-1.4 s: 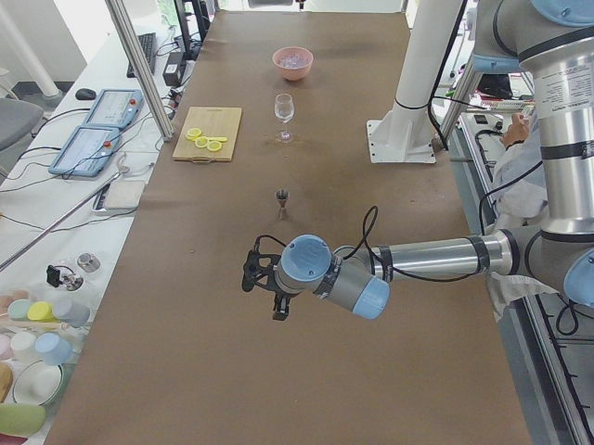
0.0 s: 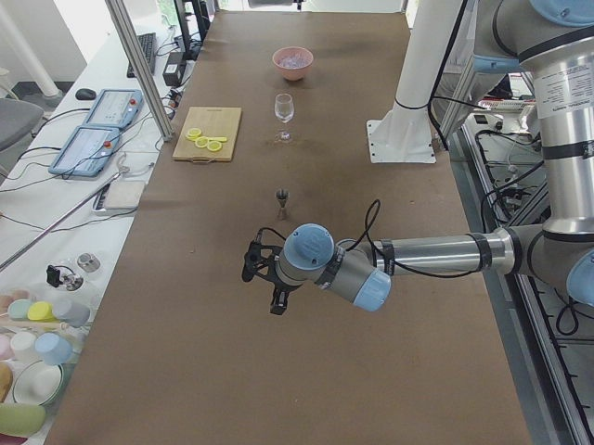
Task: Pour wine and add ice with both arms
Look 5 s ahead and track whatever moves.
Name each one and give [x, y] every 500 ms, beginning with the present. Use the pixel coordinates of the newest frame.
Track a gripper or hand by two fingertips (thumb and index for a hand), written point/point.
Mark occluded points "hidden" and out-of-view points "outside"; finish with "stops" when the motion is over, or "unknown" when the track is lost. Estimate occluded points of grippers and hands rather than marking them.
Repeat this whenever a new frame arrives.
robot's left gripper: [274, 304]/[282, 271] [277, 331]/[285, 298] [284, 338]/[288, 304] [283, 314]/[288, 280] [260, 279]/[268, 247] [249, 247]/[263, 220] [244, 229]/[263, 209] [259, 232]/[281, 217] [267, 226]/[288, 212] [268, 217]/[289, 205] [266, 213]/[286, 202]

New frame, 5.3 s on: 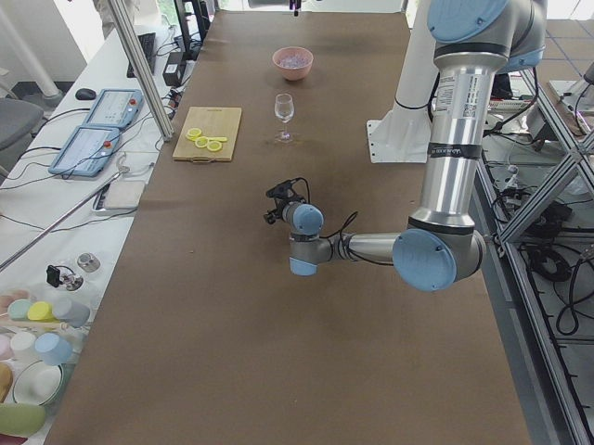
steel jigger: [282, 204] hidden hidden hidden hidden hidden hidden hidden hidden hidden [265, 141]
hand on the left: outside outside outside [60, 54]/[56, 60] [81, 58]/[77, 65] [98, 58]/[94, 64] [107, 48]/[102, 54] [115, 38]/[111, 44] [118, 34]/[114, 40] [117, 34]/[113, 40] [144, 16]/[140, 21]
robot's left gripper: [269, 212]/[288, 201] [274, 209]/[287, 202] [279, 206]/[284, 203] [278, 194]/[282, 192] [276, 185]/[279, 184] [270, 189]/[274, 188] [270, 192]/[274, 190] [271, 189]/[275, 187] [263, 173]/[267, 171] [260, 164]/[264, 163] [261, 152]/[265, 151]

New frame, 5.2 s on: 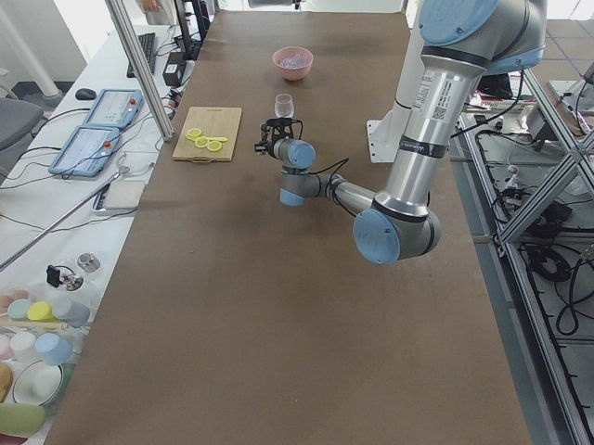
steel jigger: [265, 141] [268, 130] [271, 119] [272, 108] [270, 99] [265, 98] [259, 97] [262, 95] stops
hand on the left: [159, 6]/[155, 11] [158, 5]/[154, 10] [157, 4]/[154, 8] [144, 7]/[141, 11] [97, 21]/[94, 25] [102, 23]/[99, 28] [112, 24]/[110, 30] outside outside outside outside
robot's left gripper: [261, 144]/[265, 144] [261, 132]/[265, 132] [267, 118]/[271, 119] [272, 107]/[275, 108] [268, 102]/[272, 103] [259, 100]/[262, 102] [257, 98]/[259, 101] [264, 97]/[266, 100] [266, 91]/[268, 94] [263, 88]/[265, 92] [258, 89]/[259, 93]

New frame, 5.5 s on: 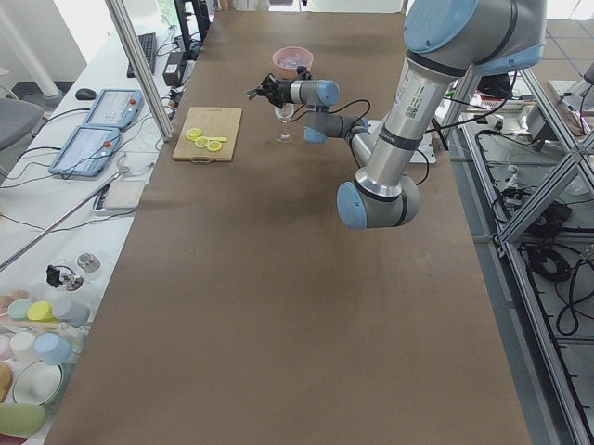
steel jigger: [260, 91] [257, 90] [255, 89] [257, 88] [259, 87] [262, 86] [261, 98] [259, 112] [254, 130] [244, 154] [239, 178]
robot's left gripper: [257, 90]/[258, 94] [255, 88]/[257, 92] [253, 87]/[254, 91] [252, 86]/[253, 91] [257, 86]/[258, 90] [262, 84]/[262, 88] [261, 94]/[263, 97] [258, 115]/[261, 116] [246, 136]/[249, 136] [236, 165]/[239, 163] [241, 193]/[243, 190]

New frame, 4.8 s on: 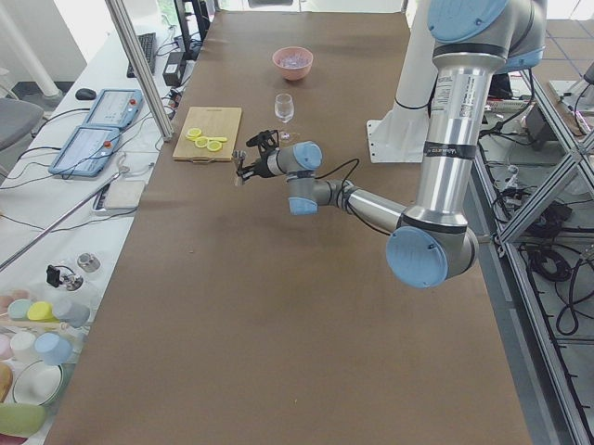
steel jigger: [239, 168] [240, 193] [242, 215] [244, 218] [246, 221] [247, 222] [249, 223] [252, 223] stops
robot's left gripper: [239, 180]/[242, 177] [243, 211]/[245, 207] [245, 222]/[247, 219] [246, 227]/[248, 223] [247, 228]/[249, 224] [249, 228]/[250, 224] [249, 230]/[252, 220] [249, 233]/[256, 213] [254, 222]/[263, 201] [236, 212]/[245, 189] [215, 220]/[224, 196]

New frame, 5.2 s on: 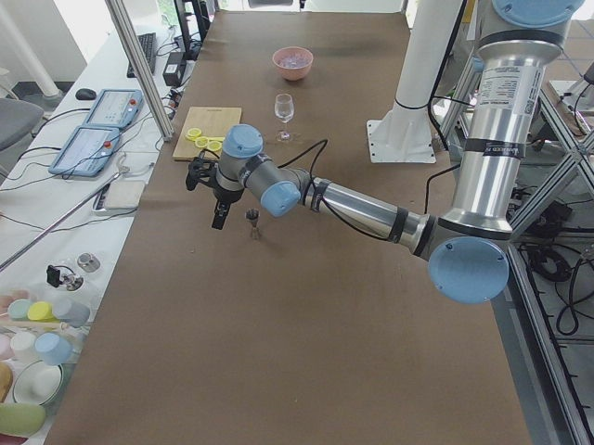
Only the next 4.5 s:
clear ice cube: [296, 63] [296, 63] [296, 63] [296, 63] [296, 63] [296, 63] [293, 59] [291, 59] [290, 71] [288, 84]
hand on the left: outside outside outside outside outside outside outside [577, 167]/[578, 195] [577, 188]/[573, 213] [577, 209]/[569, 232]
hand on the right: outside outside outside outside outside [554, 106]/[550, 125] [571, 151]/[563, 163] [584, 191]/[574, 198] [583, 211]/[572, 217] [581, 231]/[570, 237]
robot's left gripper: [216, 227]/[224, 201] [230, 234]/[234, 206] [237, 233]/[240, 206] [237, 233]/[240, 205] [237, 233]/[240, 205] [236, 234]/[240, 207] [235, 238]/[239, 210] stops
robot's right gripper: [300, 12]/[300, 7] [288, 37]/[288, 30] [290, 58]/[289, 50] [292, 66]/[291, 58] [294, 67]/[293, 62] [294, 68]/[293, 62] [293, 66]/[293, 64] [287, 65]/[287, 63] [283, 89]/[284, 87] [284, 98]/[285, 96]

